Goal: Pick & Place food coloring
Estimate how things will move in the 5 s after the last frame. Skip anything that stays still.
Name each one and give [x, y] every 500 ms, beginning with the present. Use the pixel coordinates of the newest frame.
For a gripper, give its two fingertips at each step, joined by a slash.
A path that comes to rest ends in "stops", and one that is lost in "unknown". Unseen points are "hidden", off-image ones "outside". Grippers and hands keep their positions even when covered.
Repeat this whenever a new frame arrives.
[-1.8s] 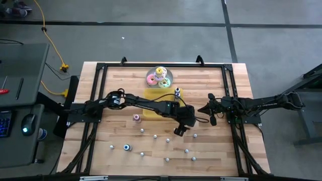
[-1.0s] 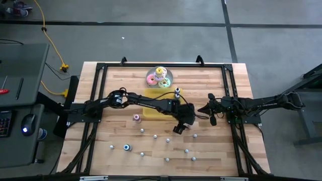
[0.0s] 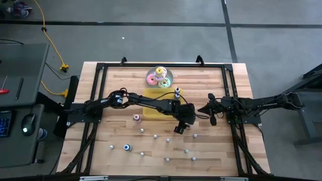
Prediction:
left gripper: [186, 128]/[191, 124] [186, 128]/[190, 124] [187, 128]/[190, 124] [187, 128]/[190, 124] [188, 127]/[190, 124] [189, 125]/[191, 122] [191, 123]/[192, 120] [190, 120]/[191, 117] [184, 115]/[186, 112] [179, 110]/[180, 107] [170, 104]/[170, 101]

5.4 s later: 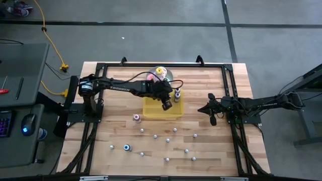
left gripper: [170, 100]/[169, 97] [170, 101]/[169, 98] [170, 101]/[169, 97] [170, 101]/[169, 97] [170, 101]/[168, 97] [166, 101]/[165, 97] [163, 101]/[161, 97] [157, 103]/[156, 98] [142, 112]/[143, 108] [133, 116]/[135, 111] [132, 121]/[137, 113]

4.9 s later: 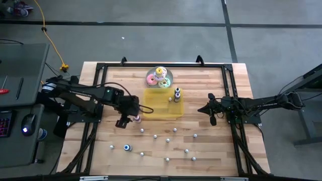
pink food coloring bottle: [137, 118] [137, 118] [137, 118] [137, 118] [137, 118] [137, 119] [136, 119] [134, 113] [133, 110] [144, 109] [156, 109]
left gripper: [132, 121]/[137, 113] [134, 121]/[138, 113] [135, 122]/[138, 114] [135, 121]/[138, 114] [135, 121]/[138, 114] [135, 120]/[138, 115] [134, 120]/[136, 115] [133, 115]/[134, 110] [133, 111]/[132, 106] [143, 110]/[143, 105] [154, 109]/[155, 104]

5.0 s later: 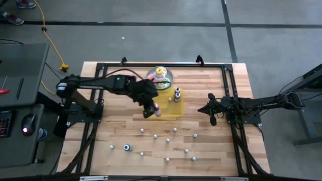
pink food coloring bottle: [156, 109] [165, 108] [174, 107] hidden hidden hidden hidden [179, 103] stops
left gripper: [155, 109]/[155, 104] [165, 108]/[165, 103] [174, 108]/[174, 102] [179, 105]/[178, 99] [180, 102]/[178, 97] [180, 102]/[178, 97] [180, 103]/[179, 98] [181, 104]/[179, 99] [181, 106]/[179, 97] [171, 106]/[170, 97] [161, 107]/[162, 98]

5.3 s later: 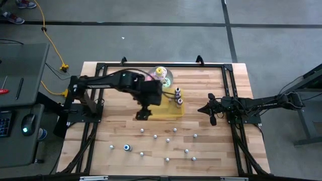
left gripper: [155, 107]/[157, 98] [142, 120]/[145, 111] [128, 135]/[133, 128] [120, 144]/[127, 137] [120, 148]/[127, 141] [121, 150]/[129, 143] [123, 150]/[130, 144] stops

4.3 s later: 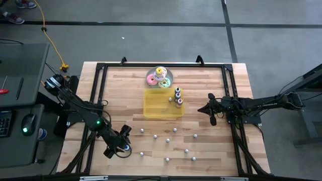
blue food coloring bottle: [128, 148] [128, 148] [128, 148] [133, 142] [139, 135] [147, 125] [162, 107] [173, 100] [172, 102] [173, 104] [178, 107]
left gripper: [123, 150]/[130, 144] [125, 149]/[129, 145] [125, 149]/[129, 145] [130, 144]/[133, 139] [136, 137]/[139, 132] [144, 127]/[146, 121] [159, 109]/[161, 103] [172, 102]/[172, 96] [171, 104]/[172, 98] [172, 106]/[173, 100] [177, 109]/[178, 103]

